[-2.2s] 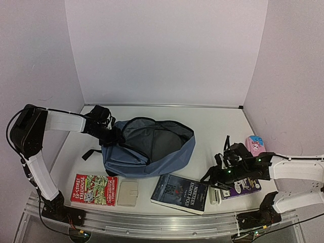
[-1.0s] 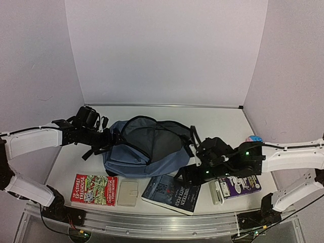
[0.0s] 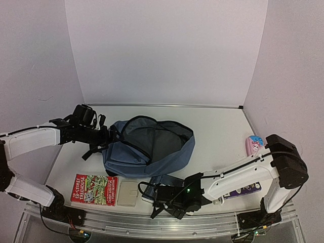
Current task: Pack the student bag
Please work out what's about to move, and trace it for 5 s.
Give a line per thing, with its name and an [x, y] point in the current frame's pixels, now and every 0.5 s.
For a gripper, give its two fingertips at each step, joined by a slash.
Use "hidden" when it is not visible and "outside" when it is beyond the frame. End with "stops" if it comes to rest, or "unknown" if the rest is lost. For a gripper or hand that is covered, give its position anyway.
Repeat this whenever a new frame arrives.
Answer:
dark blue Nineteen Eighty-Four book: [171, 194] [177, 193] [172, 194] [166, 195] [166, 195] [167, 195] [168, 194] [167, 192] [163, 190] [158, 190] [156, 190]
robot's left gripper: [108, 146]/[123, 138] [111, 149]/[125, 141] [118, 158]/[130, 151] [132, 177]/[144, 169] [138, 184]/[152, 173] [145, 183]/[154, 175] [147, 182]/[151, 178] [149, 181]/[150, 180] [143, 175]/[144, 175] stops
robot's right gripper: [172, 210]/[180, 199] [174, 203]/[174, 203] [171, 202]/[171, 201] [171, 201]/[172, 200] [171, 201]/[172, 200] [171, 202]/[172, 201] [172, 202]/[173, 201] [160, 198]/[179, 182] [167, 167]/[185, 159] [168, 181]/[178, 173] [164, 188]/[167, 186]

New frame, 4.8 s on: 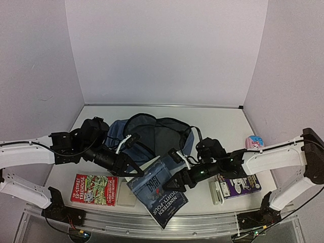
dark blue Nineteen Eighty-Four book: [157, 191] [155, 187] [158, 188] [160, 192] [160, 194] [159, 193] [157, 170] [156, 148] [160, 145] [164, 138] [165, 141]
robot's left gripper: [142, 174]/[143, 174] [136, 158]/[147, 162] [146, 154]/[155, 162] [152, 163]/[157, 169] [156, 167]/[157, 169] [154, 169]/[155, 170] [145, 142]/[145, 142] [139, 129]/[140, 129] [143, 126]/[143, 125] [143, 121]/[144, 120] [130, 119]/[138, 112]
robot's right gripper: [164, 189]/[170, 183] [165, 184]/[166, 183] [168, 184]/[169, 183] [170, 187]/[170, 186] [170, 188]/[170, 188] [170, 180]/[171, 176] [176, 151]/[181, 144] [180, 143]/[181, 141] [182, 143]/[181, 143] [182, 145]/[180, 145] [181, 146]/[181, 146]

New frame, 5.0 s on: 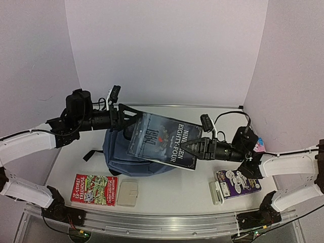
blue backpack: [148, 145] [148, 145] [146, 145] [144, 144] [140, 145] [138, 145] [137, 146] [138, 147] [144, 149] [149, 150] [148, 151]
dark blue Nineteen Eighty-Four book: [165, 141] [185, 123] [186, 125] [185, 128] [182, 134] [168, 134] [154, 135] [148, 136] [154, 139] [155, 142] [145, 144]
robot's left gripper: [137, 119]/[142, 114] [110, 127]/[121, 116] [119, 134]/[129, 125] [132, 132]/[133, 131] [131, 112]/[131, 112] [132, 109]/[132, 109] [132, 110]/[132, 109] [133, 110]/[133, 110] [149, 111]/[149, 111] [163, 116]/[163, 116] [162, 117]/[162, 117]
robot's right gripper: [181, 145]/[181, 145] [193, 130]/[194, 131] [199, 123]/[200, 124] [194, 128]/[196, 130] [191, 132]/[192, 133] [179, 133]/[180, 135] [164, 135]/[165, 137] [154, 138]/[155, 139] [158, 142]/[160, 143] [168, 142]/[169, 143] [153, 145]/[154, 146]

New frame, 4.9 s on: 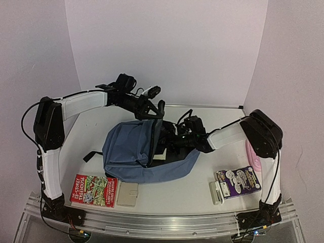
blue backpack: [148, 150] [148, 151] [148, 151] [148, 151] [148, 151] [148, 151] [145, 152] [141, 154] stops
dark blue Nineteen Eighty-Four book: [145, 144] [146, 144] [146, 148] [145, 148] [142, 147] [139, 146] [134, 148] [131, 148] stops
robot's left gripper: [162, 117]/[162, 117] [162, 119]/[162, 119] [162, 119]/[162, 119] [162, 120]/[162, 119] [162, 120]/[162, 120] [145, 124]/[145, 124] [112, 150]/[112, 149] [106, 150]/[113, 146] [99, 141]/[113, 133] [97, 135]/[110, 127] [97, 135]/[110, 126]
robot's right gripper: [155, 144]/[156, 146] [155, 141]/[161, 146] [164, 134]/[172, 138] [163, 149]/[170, 151] [158, 149]/[164, 151] [159, 144]/[166, 146] [185, 126]/[196, 129] [210, 161]/[225, 164] [210, 173]/[226, 174] [214, 173]/[225, 173] [217, 170]/[217, 170]

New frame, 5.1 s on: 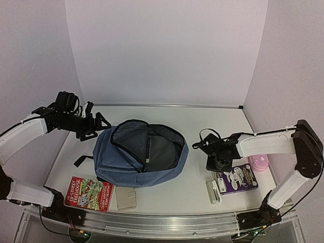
purple paperback book: [235, 179] [215, 161] [210, 153] [202, 143] [199, 147] [197, 147] [192, 139] [184, 127] [176, 109] [179, 96] [185, 106]
pale green and white stapler: [214, 192] [203, 190] stops
robot's left gripper: [97, 135]/[110, 126] [99, 132]/[111, 123] [126, 132]/[137, 124] [170, 142]/[180, 136] [180, 146]/[189, 139] [185, 152]/[198, 149] [189, 154]/[193, 154] [184, 152]/[187, 152] [159, 119]/[161, 118] [159, 108]/[159, 107] [163, 115]/[163, 113]
robot's right gripper: [215, 167]/[216, 167] [196, 148]/[196, 148] [209, 130]/[209, 130] [212, 125]/[212, 126] [200, 129]/[201, 129] [196, 129]/[196, 129] [196, 129]/[196, 129] [195, 113]/[211, 125] [207, 106]/[217, 115] [200, 107]/[201, 114] [204, 102]/[200, 107]

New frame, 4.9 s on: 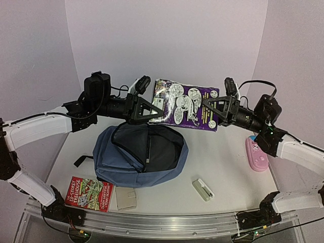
purple paperback book: [185, 105] [186, 110] [192, 119] [193, 124] [189, 129] [186, 129] [179, 133] [165, 139] [152, 141] [138, 144] [137, 146]
robot's left gripper: [162, 115]/[163, 113] [163, 116]/[164, 114] [122, 134]/[132, 122] [106, 136]/[117, 123] [111, 142]/[120, 130] [119, 140]/[122, 137] [119, 128]/[119, 128] stops
robot's right gripper: [203, 102]/[200, 107] [203, 105]/[202, 106] [204, 115]/[206, 117] [204, 121]/[206, 122] [199, 125]/[201, 126] [197, 125]/[199, 127] [190, 128]/[191, 131] [175, 135]/[177, 137] [165, 136]/[167, 138] [143, 140]/[145, 142] [150, 145]/[160, 149]

